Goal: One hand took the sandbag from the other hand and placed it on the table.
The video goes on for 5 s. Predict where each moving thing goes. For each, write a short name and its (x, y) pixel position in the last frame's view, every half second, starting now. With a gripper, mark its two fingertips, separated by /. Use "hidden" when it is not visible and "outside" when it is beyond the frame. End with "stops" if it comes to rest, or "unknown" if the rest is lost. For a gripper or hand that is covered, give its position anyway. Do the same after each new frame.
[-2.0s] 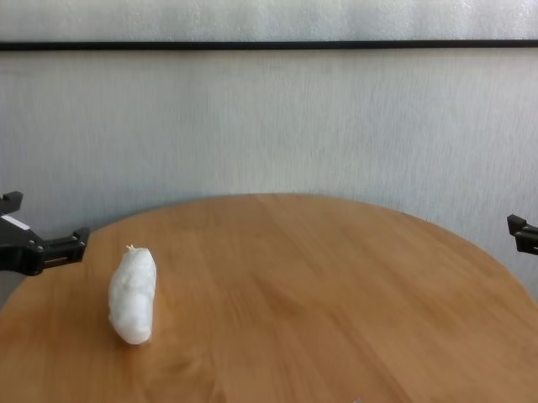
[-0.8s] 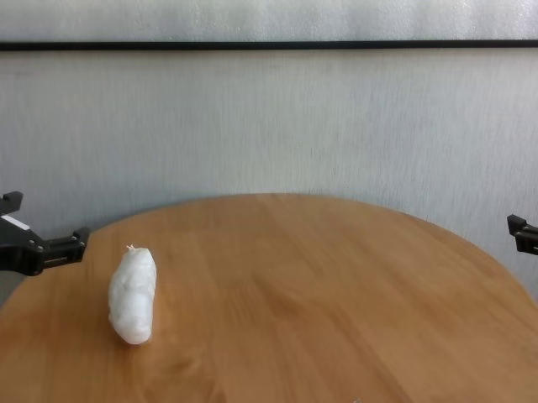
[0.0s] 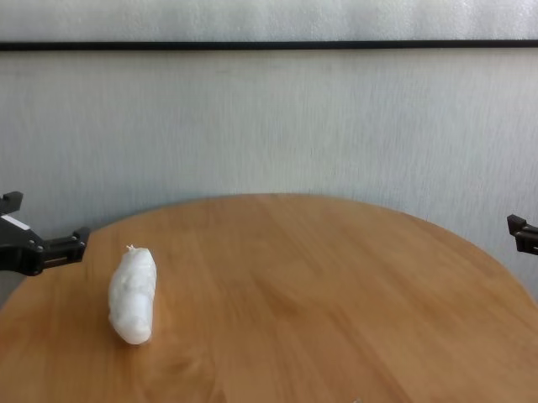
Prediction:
robot's left gripper: (22, 185)/(85, 218) (22, 185)/(85, 218) (25, 203)/(87, 233) (39, 237)/(104, 256) (62, 255)/(129, 269) (84, 251)/(152, 264) (100, 263)/(167, 276) (104, 277)/(170, 288) (102, 279)/(168, 291) (106, 274)/(171, 286) (101, 282)/(165, 293)

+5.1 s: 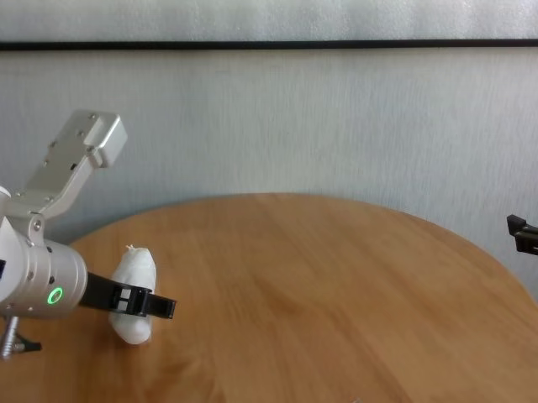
white plastic-wrapped sandbag: (133, 295) (134, 295) (133, 295) (137, 295) (140, 295) (144, 287) (197, 230) (275, 160) (305, 133) (328, 120) (335, 121)
robot's left gripper: (101, 283)/(164, 294) (104, 283)/(166, 293) (106, 281)/(168, 290) (110, 282)/(164, 290) (118, 283)/(156, 289) (127, 269)/(158, 274) (178, 203)/(205, 207) (253, 143)/(277, 147) (288, 121)/(313, 125) (308, 108)/(334, 111) (315, 109)/(341, 113)

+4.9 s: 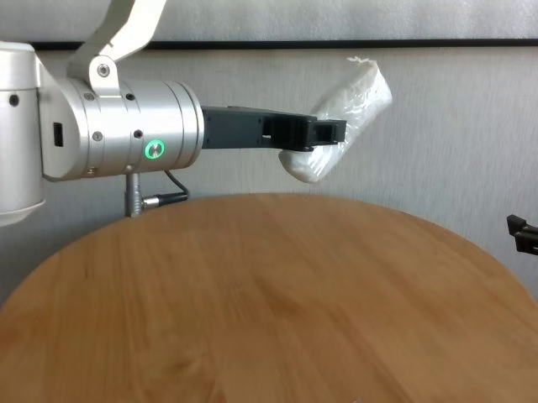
robot's right gripper: (505, 223)/outside (494, 196)/outside (473, 130)/(531, 127) (450, 88)/(485, 126) (418, 76)/(442, 128) (384, 73)/(407, 127) (357, 68)/(380, 122) (337, 61)/(361, 115) (326, 62)/(350, 117) (321, 67)/(345, 121) (322, 69)/(344, 118)

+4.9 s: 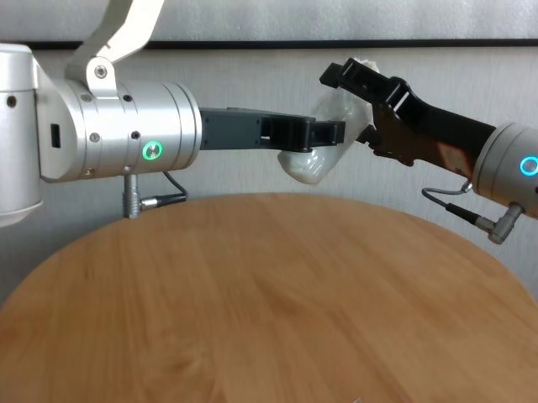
white plastic-wrapped sandbag: (335, 121) (335, 121) (335, 122) (336, 122) (336, 122) (335, 123) (336, 125) (343, 120) (383, 120) (432, 123) (462, 129)
robot's left gripper: (314, 111)/(339, 114) (314, 111)/(339, 114) (314, 111)/(339, 114) (314, 111)/(339, 114) (314, 111)/(339, 114) (310, 110)/(345, 115) (296, 110)/(350, 117) (233, 115)/(296, 119) (181, 116)/(246, 117) (169, 109)/(235, 110) (162, 99)/(228, 100)
robot's right gripper: (321, 68)/(344, 120) (325, 73)/(342, 113) (327, 77)/(341, 109) (328, 77)/(342, 108) (329, 77)/(343, 108) (327, 78)/(341, 110) (328, 80)/(342, 111) (346, 83)/(362, 110) (388, 86)/(407, 110) (434, 89)/(454, 109) (460, 97)/(482, 112)

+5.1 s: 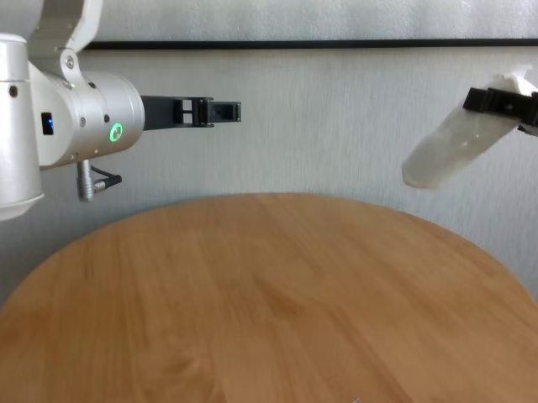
white plastic-wrapped sandbag: (467, 130) (474, 155) (482, 187) (478, 214) (452, 248) (446, 249) (446, 255) (446, 256) (451, 256) (458, 255) (466, 254)
robot's left gripper: (161, 97)/(228, 98) (163, 91)/(231, 92) (171, 95)/(238, 95) (175, 104)/(241, 103) (172, 111)/(237, 110) (169, 115)/(234, 114) stops
robot's right gripper: (462, 100)/(485, 114) (464, 126)/(490, 135) (466, 159)/(493, 163) (456, 192)/(484, 193) (433, 220)/(460, 218) (425, 227)/(452, 224) (421, 226)/(455, 223) (418, 227)/(461, 222) (418, 226)/(463, 220) (415, 200)/(461, 189) (391, 158)/(439, 140)

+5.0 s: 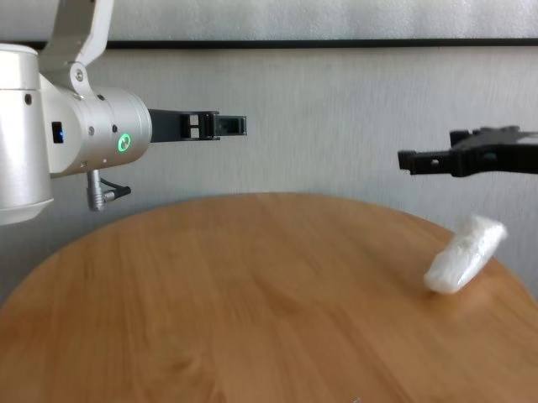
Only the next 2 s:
white plastic-wrapped sandbag: (466, 254) (459, 262) (450, 261) stops
robot's right gripper: (391, 158)/(439, 140) (357, 129)/(408, 105) (313, 110)/(367, 87) (280, 97)/(335, 75) (269, 100)/(324, 78)

